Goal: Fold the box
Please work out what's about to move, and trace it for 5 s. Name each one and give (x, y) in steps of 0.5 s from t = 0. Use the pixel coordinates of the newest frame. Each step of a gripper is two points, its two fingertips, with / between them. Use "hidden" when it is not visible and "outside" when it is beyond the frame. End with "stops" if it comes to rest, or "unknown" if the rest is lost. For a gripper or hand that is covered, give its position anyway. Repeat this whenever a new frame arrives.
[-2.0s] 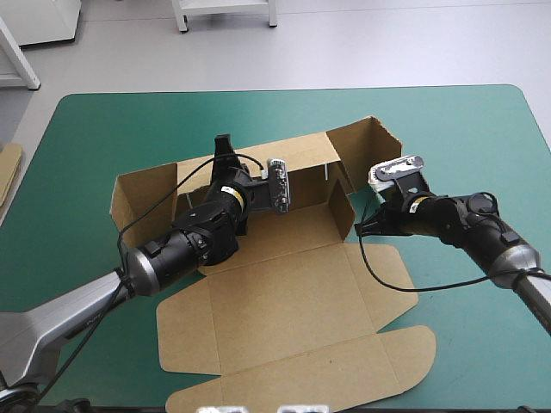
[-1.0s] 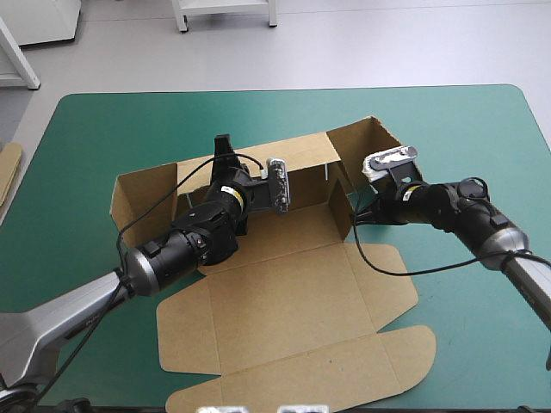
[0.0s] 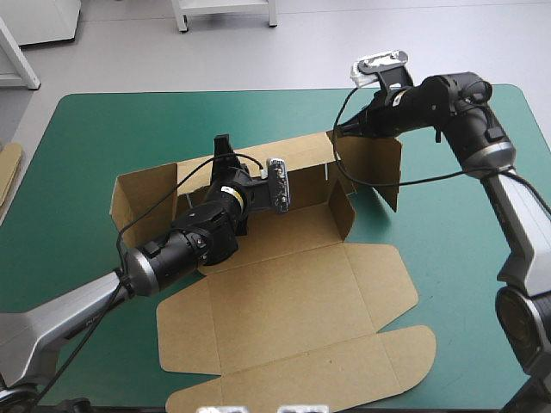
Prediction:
right gripper: (355, 133)/(356, 130) (354, 107)/(354, 104) (349, 113)/(350, 110) (351, 124)/(352, 120) (354, 129)/(355, 126) (357, 143)/(358, 140) (352, 160)/(353, 157) (347, 180)/(348, 176) (343, 187)/(344, 183) (335, 196)/(336, 192) (333, 194)/(334, 189)

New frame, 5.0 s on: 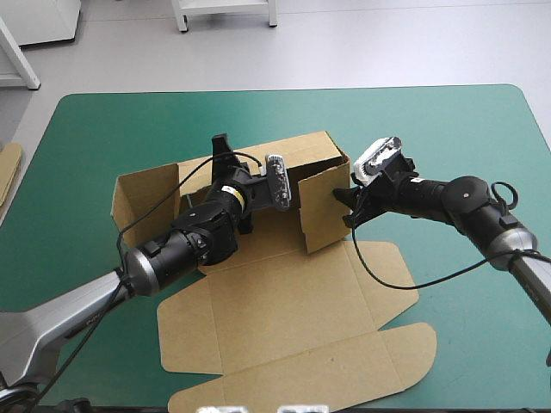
brown cardboard box: (277, 273) (277, 273) (277, 272) (276, 272) (276, 271) (277, 271) (278, 273) (282, 275) (296, 278) (314, 281) (321, 284)
left gripper: (253, 182)/(255, 187) (253, 181)/(255, 186) (253, 181)/(255, 186) (253, 180)/(255, 185) (253, 179)/(255, 185) (253, 180)/(255, 185) (252, 183)/(254, 189) (264, 199)/(266, 204) (226, 179)/(229, 183) (157, 138)/(161, 138) (118, 123)/(122, 123)
right gripper: (333, 194)/(334, 189) (322, 199)/(323, 195) (318, 191)/(318, 187) (313, 186)/(314, 182) (323, 180)/(334, 176) (330, 178)/(339, 176) (330, 178)/(337, 176) (329, 179)/(336, 176) (342, 180)/(348, 178) (363, 182)/(368, 180) (371, 184)/(377, 182)

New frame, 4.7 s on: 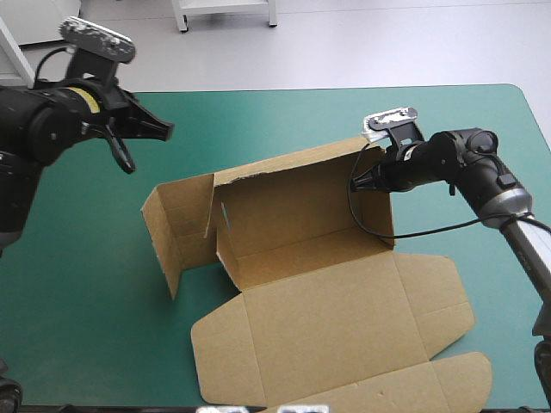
brown cardboard box: (320, 282) (321, 285) (322, 285) (321, 277) (319, 270) (317, 268) (317, 268) (317, 268) (318, 266) (341, 240) (383, 181)
left gripper: (133, 123)/(137, 123) (110, 122)/(114, 122) (103, 123)/(106, 123) (105, 123)/(108, 123) (105, 123)/(108, 123) (105, 123)/(109, 123) (106, 124)/(109, 124) (107, 124)/(110, 124) (107, 124)/(110, 124) (108, 125)/(112, 125) (139, 132)/(142, 132)
right gripper: (370, 182)/(375, 181) (372, 185)/(377, 183) (367, 182)/(373, 180) (357, 178)/(374, 172) (356, 174)/(382, 164) (356, 177)/(383, 166) (350, 191)/(376, 177) (346, 190)/(372, 177) (358, 182)/(365, 179) (379, 143)/(386, 139) (456, 96)/(463, 95)

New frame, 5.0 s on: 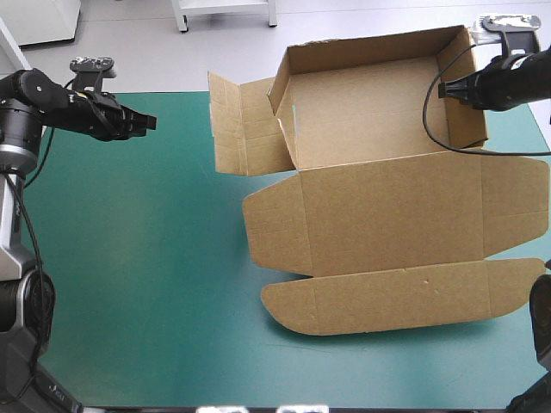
brown cardboard box: (383, 181) (363, 172) (345, 164) (353, 167) (362, 171) (363, 173) (365, 175) (367, 175) (367, 175) (367, 177) (357, 180)
left gripper: (139, 132)/(142, 132) (170, 124)/(171, 126) (200, 116)/(200, 119) (222, 111)/(222, 113) (242, 106)/(242, 108) (243, 101)/(243, 103) (244, 97)/(244, 100) (247, 95)/(247, 98) (252, 92)/(252, 96) (266, 102)/(266, 107) (275, 112)/(275, 117)
right gripper: (456, 96)/(463, 95) (452, 89)/(459, 88) (448, 83)/(455, 81) (446, 84)/(453, 83) (445, 86)/(452, 84) (443, 89)/(450, 87) (443, 90)/(449, 89) (442, 91)/(449, 89) (442, 91)/(449, 89) (440, 92)/(446, 90) (428, 95)/(435, 93)

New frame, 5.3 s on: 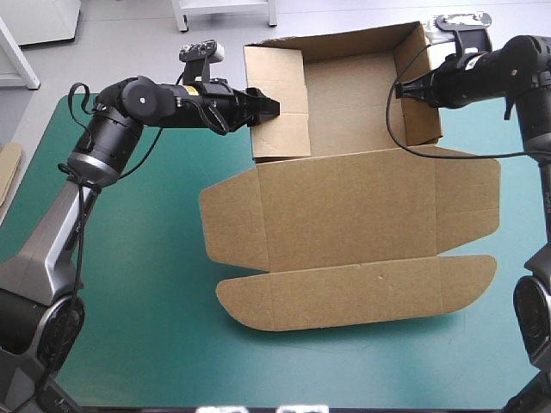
brown cardboard box: (347, 181) (346, 188) (345, 195) (339, 199) (308, 209) (291, 225) (287, 242) (285, 252) (285, 256) (284, 259) (294, 255)
left gripper: (277, 107)/(278, 112) (266, 113)/(264, 117) (254, 120)/(250, 123) (248, 123)/(243, 125) (228, 128)/(223, 128) (218, 140)/(213, 140) (220, 154)/(215, 154) (222, 162)/(217, 162) (224, 168)/(218, 168) (226, 173)/(220, 173) (244, 178)/(212, 172)
right gripper: (418, 98)/(424, 96) (411, 104)/(418, 102) (404, 110)/(411, 108) (401, 115)/(407, 113) (376, 130)/(383, 129) (358, 147)/(365, 146) (355, 164)/(362, 163) (353, 173)/(360, 172) (351, 179)/(357, 178) (348, 183)/(356, 182) (328, 183)/(361, 175)

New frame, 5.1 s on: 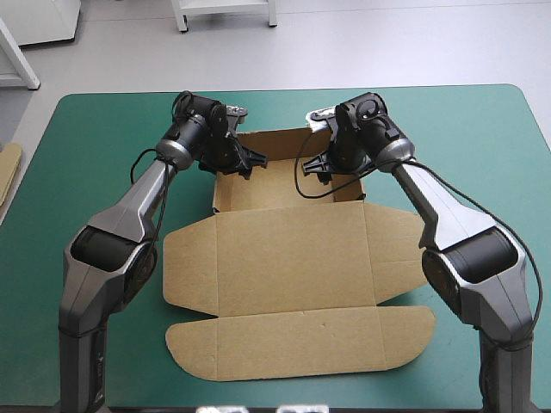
left gripper: (247, 179)/(210, 172) (251, 179)/(210, 172) (252, 164)/(213, 159) (252, 148)/(217, 146) (246, 155)/(212, 152) (227, 203)/(194, 192) (214, 235)/(180, 219) (205, 252)/(170, 236) (195, 268)/(160, 252) (187, 277)/(160, 264) (178, 278)/(169, 272)
right gripper: (325, 182)/(362, 174) (325, 182)/(362, 174) (332, 170)/(369, 163) (340, 159)/(376, 152) (348, 151)/(384, 144) (359, 149)/(392, 141) (360, 150)/(392, 142) (351, 154)/(384, 147) (342, 158)/(376, 152) (342, 163)/(368, 158) (348, 169)/(359, 166)

